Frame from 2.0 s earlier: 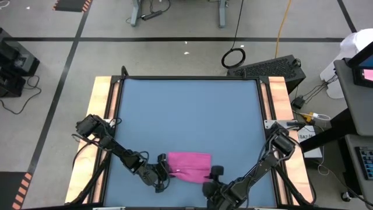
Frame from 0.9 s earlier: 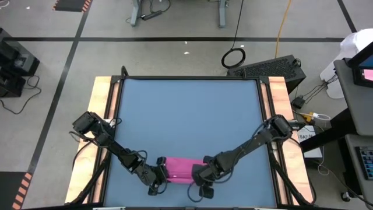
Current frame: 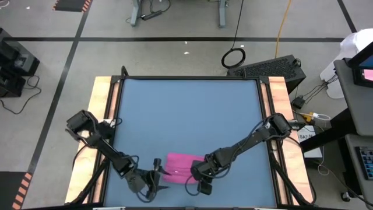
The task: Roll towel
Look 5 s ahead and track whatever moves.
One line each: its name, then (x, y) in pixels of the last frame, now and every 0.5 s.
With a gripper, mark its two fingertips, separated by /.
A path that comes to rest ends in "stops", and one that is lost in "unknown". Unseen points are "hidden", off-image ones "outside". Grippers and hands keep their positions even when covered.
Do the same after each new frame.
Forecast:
pink towel: (186, 169) (184, 168) (184, 168) (182, 166) (182, 165) (181, 164) (180, 164) (178, 163) (177, 162) stops
robot's left gripper: (172, 176)/(169, 187) (172, 173)/(171, 184) (172, 176)/(172, 179) (170, 176)/(170, 176) (169, 175)/(169, 175) (169, 175)/(169, 175) (168, 175)/(168, 177) (167, 172)/(165, 182) (164, 171)/(162, 183) (166, 168)/(165, 179) (167, 169)/(167, 172)
robot's right gripper: (203, 181)/(203, 181) (201, 179)/(201, 179) (201, 178)/(201, 178) (203, 179)/(204, 174) (198, 180)/(198, 171) (197, 176)/(197, 171) (197, 175)/(197, 175) (196, 175)/(196, 175) (194, 170)/(194, 170) stops

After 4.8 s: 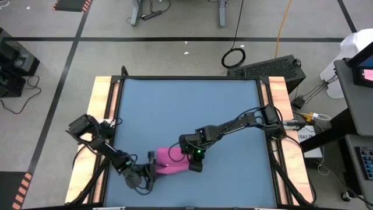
robot's left gripper: (167, 167)/(166, 175) (166, 173)/(166, 173) (161, 169)/(161, 169) (161, 169)/(161, 169) (162, 169)/(162, 169) (162, 169)/(162, 170) (163, 165)/(160, 174) (161, 169)/(159, 179) (161, 164)/(159, 174) (159, 165)/(158, 169) (157, 167)/(157, 168)
robot's right gripper: (193, 167)/(193, 167) (192, 168)/(192, 166) (184, 170)/(185, 163) (185, 172)/(185, 165) (186, 167)/(186, 163) (187, 166)/(187, 166) (188, 167)/(188, 167) (189, 166)/(189, 166) (189, 166)/(189, 166) (188, 166)/(188, 165) (186, 163)/(186, 157)

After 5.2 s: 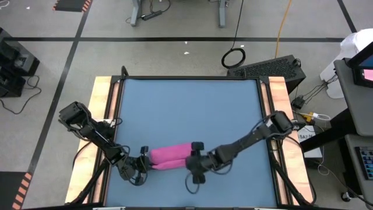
pink towel: (171, 156) (172, 156) (172, 156) (173, 156) (176, 166) (175, 167) (174, 165) stops
robot's left gripper: (156, 167)/(156, 169) (156, 167)/(156, 168) (156, 167)/(156, 168) (158, 163)/(158, 165) (156, 162)/(155, 171) (157, 172)/(154, 184) (160, 170)/(157, 180) (157, 171)/(157, 172) (158, 169)/(157, 170) stops
robot's right gripper: (187, 167)/(187, 159) (189, 168)/(189, 160) (189, 165)/(189, 158) (192, 163)/(192, 161) (195, 178)/(195, 177) (193, 174)/(193, 174) (192, 173)/(192, 173) (191, 173)/(192, 172) (189, 175)/(189, 167) (191, 173)/(191, 165) (192, 172)/(191, 165)

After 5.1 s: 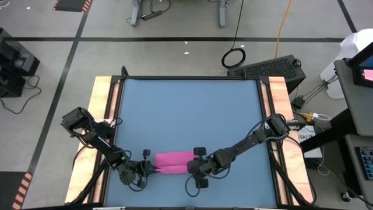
pink towel: (175, 163) (175, 159) (175, 158) (174, 157) (174, 155) (174, 154) (174, 154) (174, 155) (176, 158) (176, 160) (176, 162)
robot's left gripper: (158, 168)/(158, 169) (157, 159)/(156, 167) (159, 161)/(158, 170) (161, 158)/(160, 166) (159, 159)/(159, 161) (160, 158)/(160, 162) (160, 158)/(160, 161) (160, 158)/(160, 161) (162, 159)/(161, 162) (159, 161)/(158, 169) (162, 163)/(160, 173)
robot's right gripper: (192, 171)/(192, 167) (191, 167)/(191, 167) (190, 165)/(190, 164) (190, 165)/(190, 164) (190, 169)/(190, 161) (190, 168)/(190, 159) (190, 164)/(190, 156) (191, 166)/(191, 164) (192, 175)/(193, 174) stops

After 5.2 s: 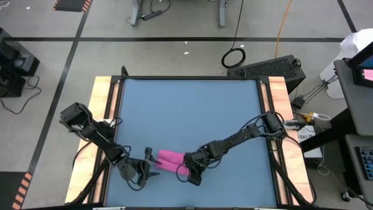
robot's left gripper: (162, 164)/(160, 174) (162, 165)/(161, 169) (163, 163)/(163, 164) (164, 162)/(164, 163) (164, 161)/(164, 163) (164, 161)/(164, 163) (165, 161)/(164, 164) (164, 159)/(163, 167) (165, 156)/(164, 167) (166, 158)/(166, 163) (164, 160)/(163, 169)
robot's right gripper: (192, 174)/(192, 173) (192, 174)/(192, 173) (194, 175)/(196, 170) (193, 175)/(194, 168) (192, 169)/(193, 162) (195, 169)/(196, 161) (195, 167)/(196, 165) (194, 165)/(194, 164) (193, 163)/(193, 163) (194, 165)/(194, 165) (193, 167)/(193, 166)

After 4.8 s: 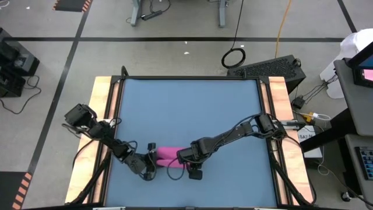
robot's left gripper: (165, 161)/(164, 166) (163, 161)/(161, 171) (163, 161)/(162, 169) (161, 162)/(162, 163) (162, 162)/(162, 164) (161, 162)/(162, 164) (162, 162)/(162, 164) (161, 162)/(161, 168) (159, 162)/(157, 172) (161, 157)/(160, 167) (161, 155)/(161, 164)
robot's right gripper: (194, 166)/(194, 165) (193, 167)/(193, 166) (192, 166)/(192, 165) (193, 168)/(193, 162) (194, 170)/(194, 162) (193, 166)/(193, 160) (192, 165)/(192, 159) (191, 164)/(191, 163) (190, 161)/(190, 161) stops

